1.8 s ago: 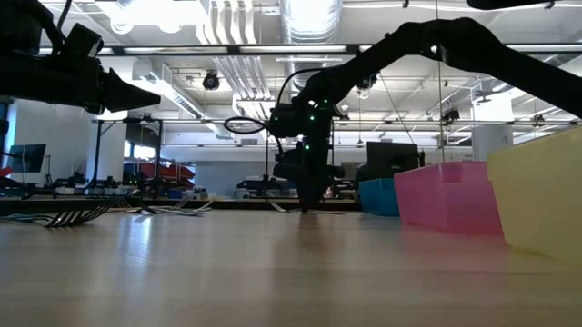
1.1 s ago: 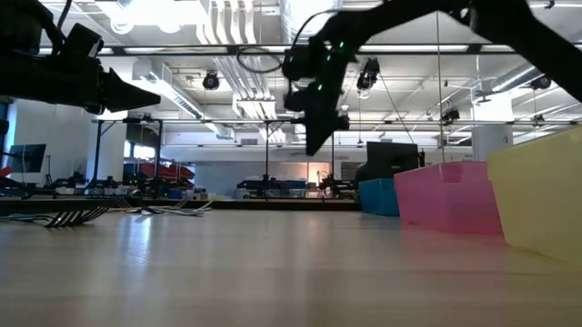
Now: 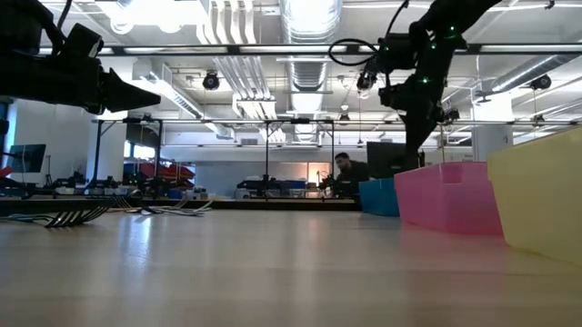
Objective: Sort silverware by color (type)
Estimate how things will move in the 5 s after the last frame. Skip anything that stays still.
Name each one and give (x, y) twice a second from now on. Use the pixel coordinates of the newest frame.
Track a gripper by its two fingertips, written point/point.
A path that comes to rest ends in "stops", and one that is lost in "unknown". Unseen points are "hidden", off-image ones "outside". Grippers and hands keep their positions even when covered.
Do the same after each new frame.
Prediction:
robot's left gripper: (158, 102)/(159, 101) (158, 102)/(159, 101) (158, 102)/(159, 101) (158, 102)/(159, 101) (159, 102)/(159, 101) (159, 102)/(159, 101) (159, 92)/(160, 91) (158, 68)/(158, 62) (162, 71)/(161, 65) (165, 80)/(165, 74) (167, 82)/(167, 76)
robot's right gripper: (409, 148)/(411, 148) (384, 122)/(389, 123) (336, 88)/(338, 90) (323, 67)/(324, 70) (342, 45)/(343, 49) (366, 57)/(366, 60) (397, 106)/(397, 108) (424, 106)/(423, 109) (445, 83)/(444, 86) (456, 74)/(454, 78) (465, 113)/(463, 118)

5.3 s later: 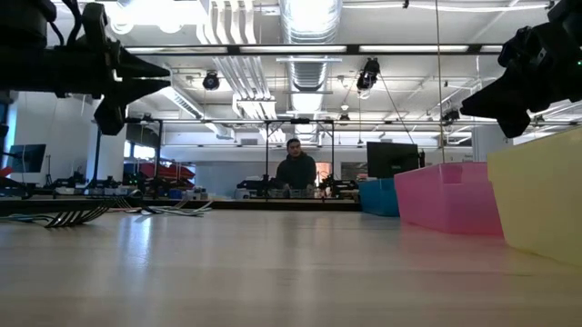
fork with orange handle: (164, 209) (164, 209) (164, 209) (164, 209) (164, 209) (164, 209) (164, 209) (161, 209) (170, 195) (232, 149) (272, 111)
robot's left gripper: (170, 84)/(170, 77) (196, 110)/(200, 105) (157, 157)/(163, 155) (153, 177)/(159, 178) (161, 167)/(166, 170) (151, 190)/(155, 193) (153, 203)/(156, 205) (154, 214)/(155, 215) (164, 194)/(164, 194) (232, 155)/(232, 155) (298, 95)/(298, 95)

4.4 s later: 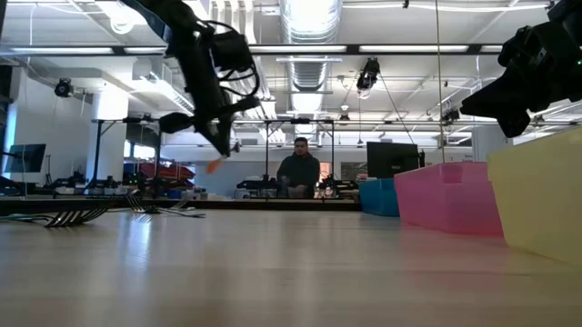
fork with orange handle: (224, 157) (264, 119) (305, 80) (351, 66) (376, 59) (371, 62) (368, 64) (368, 64) (366, 70) (361, 85) (358, 92)
robot's left gripper: (226, 157)/(226, 157) (293, 105)/(293, 105) (307, 75)/(307, 75) (337, 76)/(337, 76) (387, 46)/(387, 46) (378, 47)/(378, 47) (369, 58)/(369, 58) (370, 59)/(370, 59) (368, 61)/(368, 61) (358, 78)/(358, 78) (358, 84)/(358, 84)
robot's right gripper: (464, 116)/(463, 121) (464, 116)/(463, 121) (465, 116)/(463, 121) (465, 117)/(463, 121) (464, 117)/(463, 121) (464, 118)/(462, 120) (439, 77)/(438, 82) (428, 94)/(429, 99) (418, 94)/(421, 104) (394, 100)/(400, 111) (373, 97)/(379, 108)

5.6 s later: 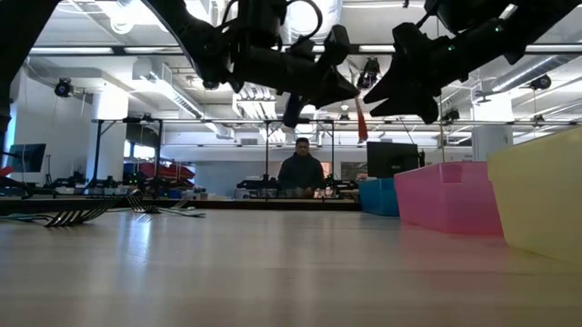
fork with orange handle: (357, 100) (372, 66) (369, 66) (368, 65) (369, 61) (370, 60) (372, 66) (404, 132) (418, 160) hidden hidden
robot's left gripper: (356, 93)/(356, 93) (372, 62)/(372, 62) (371, 58)/(371, 58) (369, 56)/(369, 56) (370, 51)/(370, 51) (370, 50)/(370, 50) (368, 54)/(372, 47) (371, 47)/(377, 30) (372, 51)/(378, 34) (344, 90)/(350, 79) (207, 158)/(205, 161)
robot's right gripper: (364, 99)/(370, 110) (382, 110)/(389, 119) (402, 88)/(400, 103) (382, 94)/(380, 108) (366, 77)/(363, 91) (361, 81)/(360, 83) (364, 87)/(364, 88) (408, 154)/(408, 154) (445, 179)/(445, 179) (444, 172)/(445, 169) (421, 152)/(423, 152)

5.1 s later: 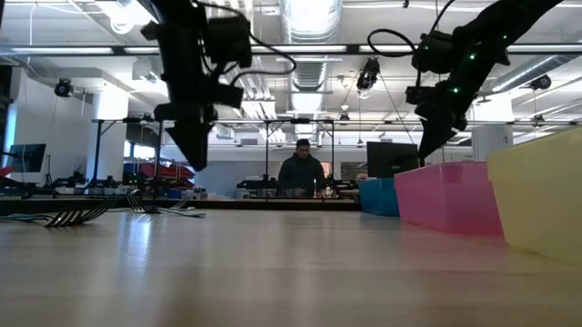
fork with green handle: (166, 210) (167, 210) (168, 210) (169, 211) (222, 146) (272, 93) (315, 87) (348, 84) (350, 80) (363, 79) (430, 65)
robot's left gripper: (201, 167)/(197, 170) (176, 197)/(169, 199) (166, 222)/(158, 224) (158, 222)/(158, 222) (200, 159)/(200, 159) (275, 75)/(275, 75) (314, 74)/(314, 74) (344, 67)/(344, 67) (347, 59)/(347, 59) (345, 60)/(345, 60) (311, 89)/(311, 89)
robot's right gripper: (420, 152)/(422, 151) (421, 152)/(423, 152) (421, 152)/(423, 152) (421, 152)/(423, 152) (414, 148)/(417, 148) (363, 94)/(363, 99) (345, 53)/(343, 58) (343, 51)/(342, 57) (340, 42)/(339, 46) (341, 44)/(340, 45) (397, 58)/(397, 58)

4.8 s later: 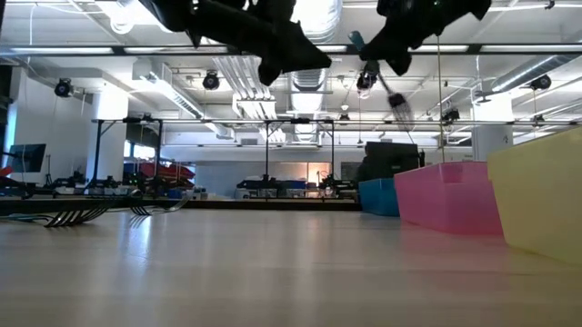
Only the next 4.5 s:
fork with green handle: (382, 82) (502, 41) hidden hidden hidden hidden hidden hidden hidden hidden
robot's left gripper: (328, 63)/(328, 63) (297, 107)/(297, 107) (296, 103)/(296, 103) (215, 134)/(215, 134) (164, 166)/(165, 167) (161, 178)/(168, 182) (159, 211)/(169, 215) (152, 217)/(162, 222) (148, 220)/(158, 222) (160, 221)/(160, 221)
robot's right gripper: (361, 52)/(361, 53) (461, 26)/(461, 27) outside outside (516, 34)/(510, 47) (517, 31)/(510, 45) (515, 36)/(506, 48) stops

